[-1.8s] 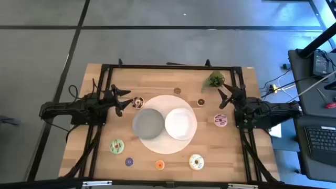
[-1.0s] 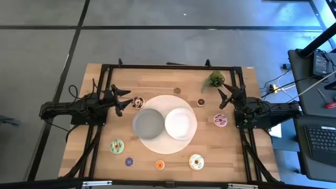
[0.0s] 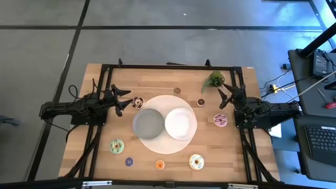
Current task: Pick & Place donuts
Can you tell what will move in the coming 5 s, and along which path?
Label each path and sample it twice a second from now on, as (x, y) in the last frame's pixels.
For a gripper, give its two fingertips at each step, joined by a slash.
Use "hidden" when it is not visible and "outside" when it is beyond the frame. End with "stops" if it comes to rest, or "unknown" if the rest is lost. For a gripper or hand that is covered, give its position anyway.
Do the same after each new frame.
chocolate donut with white drizzle: (138, 102) (138, 102) (138, 102) (138, 102) (138, 102) (138, 102) (138, 102) (138, 102) (138, 102) (139, 103) (143, 108)
robot's left gripper: (131, 92)/(133, 100) (131, 92)/(133, 100) (131, 92)/(133, 100) (131, 92)/(133, 100) (131, 92)/(133, 100) (132, 93)/(133, 100) (131, 89)/(134, 94) (135, 93)/(140, 97) (133, 96)/(139, 99) (132, 100)/(137, 103) (135, 101)/(137, 102)
robot's right gripper: (218, 89)/(223, 84) (218, 89)/(223, 84) (213, 97)/(215, 93) (211, 109)/(211, 103) (211, 108)/(211, 103) (211, 108)/(211, 103) (211, 105)/(212, 100) stops

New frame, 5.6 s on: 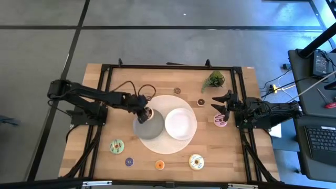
robot's left gripper: (146, 111)/(146, 112) (145, 114)/(146, 116) (145, 113)/(147, 116) (144, 109)/(147, 114) (134, 117)/(138, 122) (123, 134)/(127, 139) (114, 139)/(119, 144) (113, 139)/(117, 144) (113, 140)/(118, 144) (113, 141)/(117, 144) (112, 141)/(115, 144)

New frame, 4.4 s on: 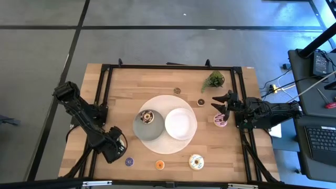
green frosted donut: (117, 146) hidden hidden hidden (144, 129) (145, 130) (146, 131) stops
robot's left gripper: (113, 141)/(117, 144) (113, 141)/(116, 144) (113, 142)/(115, 145) (124, 139)/(124, 139) (141, 125)/(141, 126) (147, 128)/(147, 129) (147, 129)/(148, 130) (147, 128)/(148, 130) (147, 122)/(148, 126) (156, 108)/(157, 114) (153, 104)/(153, 110)
robot's right gripper: (211, 104)/(212, 98) (211, 104)/(212, 98) (211, 104)/(212, 98) (211, 104)/(212, 98) (211, 104)/(212, 98) (211, 104)/(212, 98) (211, 104)/(212, 98) (211, 104)/(212, 98) (211, 103)/(213, 98) (210, 96)/(213, 92) (207, 94)/(212, 92)

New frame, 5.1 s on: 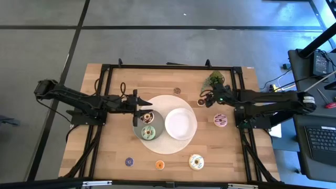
small dark chocolate donut: (201, 102) hidden hidden hidden hidden (185, 109) hidden hidden hidden hidden (180, 117)
robot's right gripper: (206, 94)/(211, 91) (201, 99)/(206, 96) (201, 102)/(206, 99) (201, 101)/(204, 100) (196, 99)/(197, 98) (184, 109)/(185, 108) (182, 112)/(183, 111) (179, 115)/(179, 114) (181, 115)/(182, 113) stops

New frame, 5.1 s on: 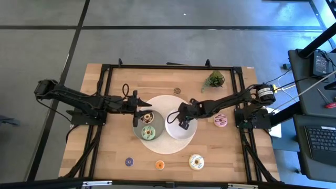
robot's right gripper: (181, 117)/(183, 112) (182, 114)/(184, 110) (179, 94)/(182, 90) (177, 91)/(180, 88) (176, 90)/(179, 87) (178, 91)/(181, 88) (179, 90)/(179, 89) (180, 97)/(180, 96) (180, 120)/(180, 119) (181, 126)/(182, 125) (181, 126)/(181, 124)

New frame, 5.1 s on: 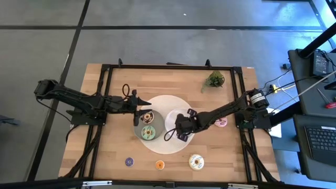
robot's right gripper: (181, 126)/(182, 124) (182, 127)/(184, 123) (197, 127)/(199, 122) (219, 119)/(222, 117) (218, 119)/(224, 117) (219, 117)/(226, 115) (222, 119)/(228, 117) (223, 120)/(227, 118) (223, 120)/(225, 119) (225, 119)/(225, 118) (200, 104)/(201, 103)

